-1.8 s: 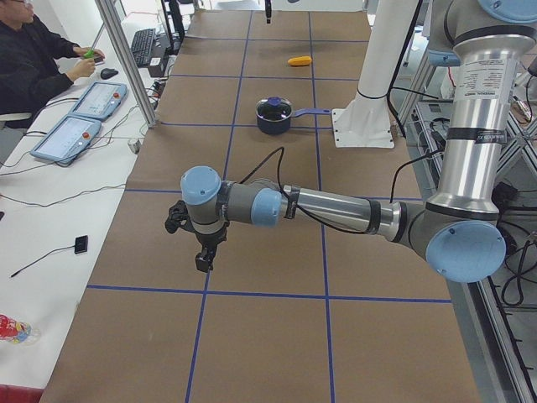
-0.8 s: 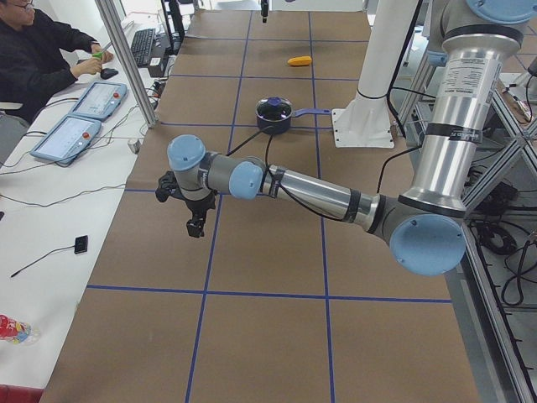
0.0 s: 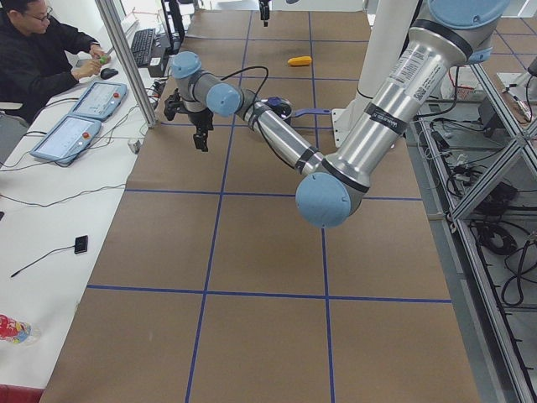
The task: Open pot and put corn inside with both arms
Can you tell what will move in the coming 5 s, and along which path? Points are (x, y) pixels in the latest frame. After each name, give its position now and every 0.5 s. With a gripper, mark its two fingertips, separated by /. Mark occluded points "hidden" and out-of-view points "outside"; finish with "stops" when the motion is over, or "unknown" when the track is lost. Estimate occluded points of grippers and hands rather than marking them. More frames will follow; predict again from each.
robot's left gripper: (205, 151)/(211, 132) (220, 127)/(224, 110) (228, 111)/(233, 97) (238, 100)/(243, 86) (248, 98)/(254, 85) (251, 99)/(257, 85) stops
robot's right gripper: (266, 26)/(263, 20) (272, 34)/(268, 28) (283, 41)/(278, 35) (292, 50)/(287, 43) (297, 56)/(292, 48) (306, 61)/(300, 53) (310, 62)/(304, 53) (309, 61)/(304, 54) stops

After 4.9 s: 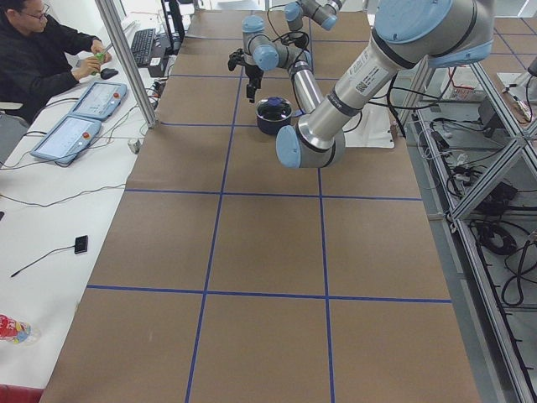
robot's left gripper: (252, 102)/(258, 89) (254, 102)/(260, 89) (262, 103)/(269, 90) (266, 105)/(273, 93) (270, 106)/(277, 94) (272, 106)/(278, 95) (273, 108)/(279, 96) (274, 108)/(279, 99) (275, 108)/(279, 99) (273, 106)/(278, 97) (262, 106)/(267, 96)
robot's right gripper: (308, 62)/(305, 58) (303, 58)/(300, 54) (297, 57)/(294, 53) (290, 56)/(288, 52) (290, 56)/(287, 52) (290, 56)/(287, 53) (290, 57)/(287, 53) (290, 57)/(287, 53) (288, 58)/(285, 54) (283, 60)/(279, 56) (275, 65)/(271, 61)

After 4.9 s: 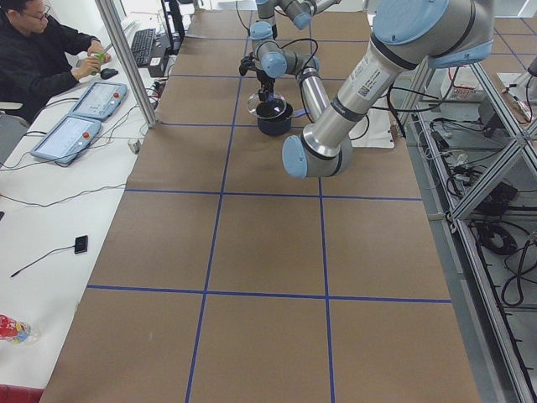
glass lid with blue knob: (267, 105) (257, 119) (247, 134) (238, 147) (235, 158) (232, 170) (231, 186) (234, 200) (238, 212) stops
robot's left gripper: (264, 105)/(269, 95) (252, 116)/(258, 106) (244, 130)/(250, 119) (235, 149)/(243, 139) (230, 163)/(239, 152) (229, 173)/(238, 162) (230, 194)/(240, 183) (233, 209)/(244, 197) (236, 212)/(246, 201) stops
robot's right gripper: (275, 64)/(271, 60) (276, 73)/(272, 69) (275, 91)/(273, 87) (276, 98)/(273, 94) (277, 98)/(273, 91) (279, 96)/(273, 89) (277, 93)/(272, 86) stops

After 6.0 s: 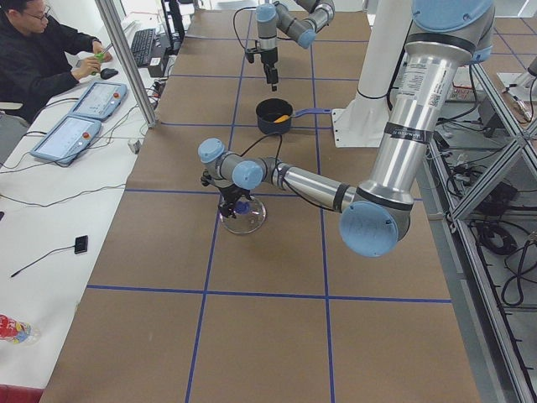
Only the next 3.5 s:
robot's left gripper: (235, 217)/(249, 200) (231, 212)/(246, 195) (217, 231)/(231, 210) (212, 260)/(228, 237) (217, 277)/(231, 251) stops
robot's right gripper: (274, 91)/(269, 84) (270, 88)/(265, 81) (259, 78)/(256, 70) (252, 60)/(249, 52) (243, 38)/(243, 29) (241, 17)/(241, 7) (256, 11)/(257, 3) (266, 13)/(267, 5)

